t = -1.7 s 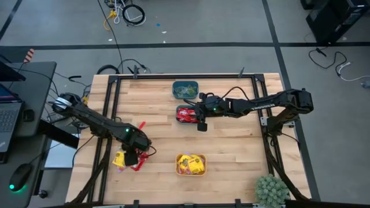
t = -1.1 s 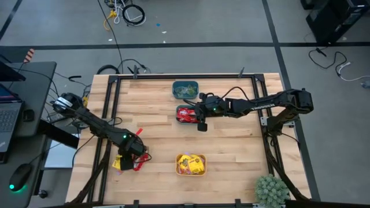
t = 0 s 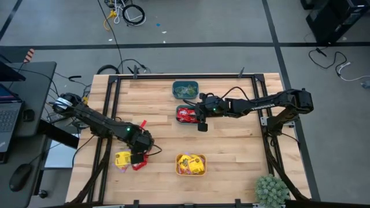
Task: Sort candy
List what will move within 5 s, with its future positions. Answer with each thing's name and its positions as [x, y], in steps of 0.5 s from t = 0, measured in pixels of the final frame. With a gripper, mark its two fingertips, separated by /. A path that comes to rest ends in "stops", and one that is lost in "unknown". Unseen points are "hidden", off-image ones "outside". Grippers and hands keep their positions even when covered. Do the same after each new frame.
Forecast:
yellow candy packet: [123, 158] [123, 159] [121, 159] [124, 157] hidden hidden [183, 161] [187, 164] [186, 163] stops
robot's left gripper: [140, 148]/[140, 151] [131, 150]/[132, 155] [126, 151]/[127, 157] [129, 152]/[129, 153] [144, 145]/[144, 145] [172, 144]/[172, 144] [182, 156]/[182, 156] [191, 161]/[191, 161] [190, 157]/[190, 157] [185, 154]/[184, 158] [166, 159]/[166, 159]
robot's right gripper: [189, 116]/[189, 111] [189, 116]/[189, 111] [189, 116]/[189, 111] [189, 116]/[189, 111] [192, 115]/[192, 110] [201, 106]/[203, 101] [202, 101]/[204, 96] [202, 101]/[204, 97] [202, 102]/[204, 98] [202, 105]/[204, 99] [202, 111]/[202, 111]

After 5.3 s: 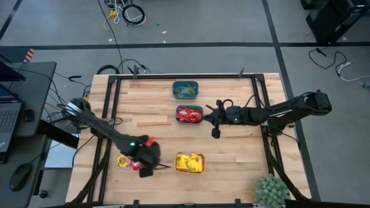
robot's left gripper: [150, 159]/[150, 159] [126, 161]/[126, 163] [126, 156]/[129, 163] [126, 156]/[128, 162] [127, 159]/[127, 159] [132, 152]/[133, 156] [129, 151]/[129, 156] [127, 156]/[127, 162] [129, 158]/[129, 158] [128, 165]/[129, 166] [124, 163]/[125, 170]

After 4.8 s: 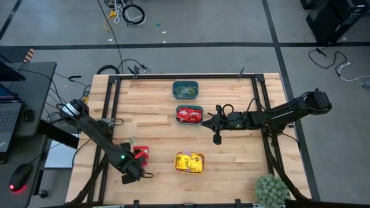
yellow candy packet: [183, 161] [183, 161] [183, 161] [183, 161] [194, 166] hidden hidden hidden hidden hidden hidden
yellow candy packet: hidden hidden hidden [180, 160] [195, 166] [201, 169] [195, 166] [190, 163] [185, 160] [187, 159] [188, 159]
yellow tray: [190, 163] [190, 163] [190, 163] [190, 163] [199, 169] [199, 169] [193, 165] [187, 161] [180, 157] [182, 157] [184, 158]
robot's left gripper: [129, 163]/[129, 167] [122, 162]/[123, 169] [130, 160]/[130, 160] [173, 155]/[173, 155] [187, 159]/[187, 159] [192, 166]/[192, 166] [183, 153]/[183, 153] [174, 149]/[173, 153] [177, 149]/[176, 155] [174, 149]/[174, 149] [179, 151]/[179, 151]
robot's right gripper: [201, 125]/[201, 124] [201, 125]/[201, 124] [201, 124]/[201, 124] [206, 122]/[206, 121] [206, 122]/[206, 121] [206, 122]/[206, 121] [207, 122]/[207, 122] [207, 124]/[207, 119] [206, 125]/[208, 118] [208, 124]/[208, 122] [207, 123]/[207, 122]

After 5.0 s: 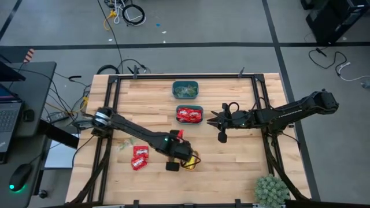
green candy in clear wrapper: [122, 146] [122, 146] [122, 146] [122, 146] [126, 143] [135, 135] [144, 127] stops
robot's left gripper: [179, 151]/[179, 151] [163, 148]/[163, 148] [134, 142]/[135, 143] [125, 141]/[130, 144] [133, 139]/[136, 142] [144, 132]/[144, 132] [167, 111]/[167, 111] [183, 90]/[183, 90] [185, 90]/[185, 90] [182, 87]/[183, 89] [175, 88]/[176, 88]
robot's right gripper: [207, 123]/[207, 122] [206, 123]/[206, 121] [199, 126]/[199, 124] [198, 129]/[198, 126] [198, 130]/[198, 126] [198, 129]/[198, 126] [198, 128]/[198, 125] [198, 123]/[199, 120] [198, 122]/[199, 118] stops

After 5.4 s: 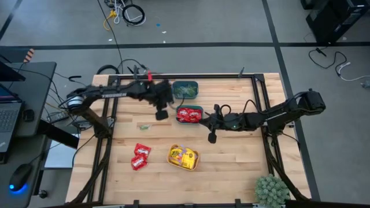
green candy in clear wrapper: [145, 127] hidden hidden hidden hidden hidden hidden hidden hidden [182, 91] [182, 91]
robot's left gripper: [167, 105]/[167, 105] [149, 128]/[149, 128] [145, 126]/[146, 131] [142, 123]/[144, 131] [142, 127]/[143, 131] [151, 120]/[151, 121] [171, 94]/[171, 94] [177, 91]/[177, 91] [176, 87]/[176, 91] [172, 86]/[172, 88] [163, 97]/[163, 97]

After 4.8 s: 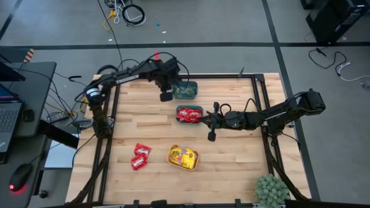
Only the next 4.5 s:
red candy packet: [139, 163] [139, 163] [139, 163] hidden [139, 164] [139, 164] hidden [138, 165] hidden [181, 113]
robot's left gripper: [169, 88]/[169, 89] [153, 117]/[153, 117] [144, 154]/[144, 154] [146, 162]/[146, 167] [147, 161]/[146, 169] [147, 156]/[146, 164] [146, 157]/[145, 165] [145, 162]/[145, 163] [155, 143]/[155, 143] [180, 115]/[180, 115]
robot's right gripper: [197, 119]/[197, 119] [195, 127]/[195, 127] [190, 135]/[190, 134] [189, 136]/[189, 135] [189, 136]/[189, 135] [189, 136]/[189, 135] [189, 136]/[189, 135] [189, 136]/[189, 135] [190, 137]/[190, 136] [196, 132]/[196, 131]

